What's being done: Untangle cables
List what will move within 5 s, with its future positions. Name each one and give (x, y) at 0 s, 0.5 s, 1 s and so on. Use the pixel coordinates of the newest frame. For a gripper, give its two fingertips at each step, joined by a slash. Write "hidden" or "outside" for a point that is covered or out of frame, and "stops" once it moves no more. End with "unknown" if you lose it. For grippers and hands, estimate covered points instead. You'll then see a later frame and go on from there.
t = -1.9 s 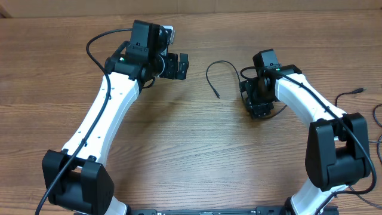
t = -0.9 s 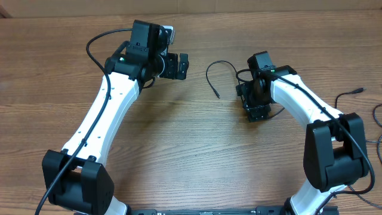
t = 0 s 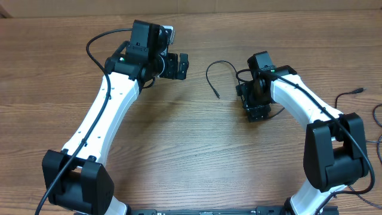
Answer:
short black USB cable: (252, 88) (252, 88) (252, 88) (252, 88) (249, 88) (255, 83) (264, 81) (277, 82) stops
robot's right gripper: (241, 97)/(249, 118) (242, 101)/(251, 124) (246, 103)/(254, 128) (252, 108)/(259, 133) (244, 113)/(247, 124) (259, 116)/(259, 116) (305, 68)/(305, 68) outside (355, 47)/(360, 78) (301, 71)/(311, 98) (276, 89)/(283, 115)

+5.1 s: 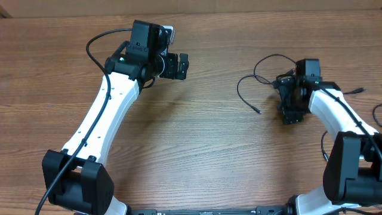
short black USB cable: (277, 82) (277, 82) (277, 82) (276, 81) (275, 81) (276, 81) (337, 51) (370, 82) (366, 76) (362, 84) (361, 84)
robot's right gripper: (277, 91)/(283, 117) (281, 90)/(283, 111) (287, 79)/(287, 103) (287, 70)/(286, 93) (284, 82)/(284, 86) (288, 86)/(288, 86) outside outside outside (367, 66)/(373, 94) (335, 103)/(347, 129)

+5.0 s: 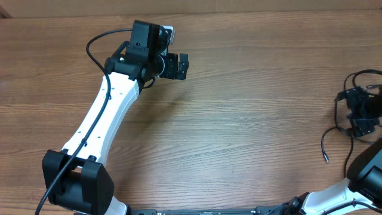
robot's left gripper: (159, 62)/(187, 65) (159, 62)/(187, 65) (159, 62)/(187, 65) (159, 62)/(187, 65) (159, 62)/(187, 65) (159, 62)/(187, 65) (159, 62)/(187, 65) (153, 76)/(182, 79) (131, 70)/(165, 76) (112, 84)/(146, 86) (94, 109)/(130, 110)
robot's right gripper: (335, 103)/(347, 129) (274, 96)/(296, 106) (250, 88)/(278, 93) (251, 85)/(280, 90) stops

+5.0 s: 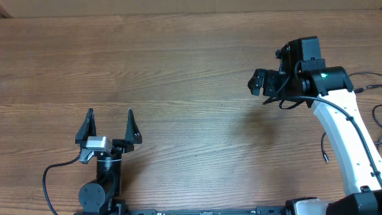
robot's left gripper: (94, 109)/(130, 110) (91, 129)/(123, 124) (93, 129)/(125, 125) (103, 127)/(135, 126) stops
robot's right gripper: (251, 85)/(280, 90) (251, 85)/(280, 90) (251, 85)/(280, 90) (251, 85)/(280, 90) (251, 85)/(280, 90) (253, 79)/(282, 84) (264, 56)/(295, 55) (271, 98)/(302, 93) (274, 111)/(304, 106) (275, 120)/(303, 120) (278, 121)/(311, 118)

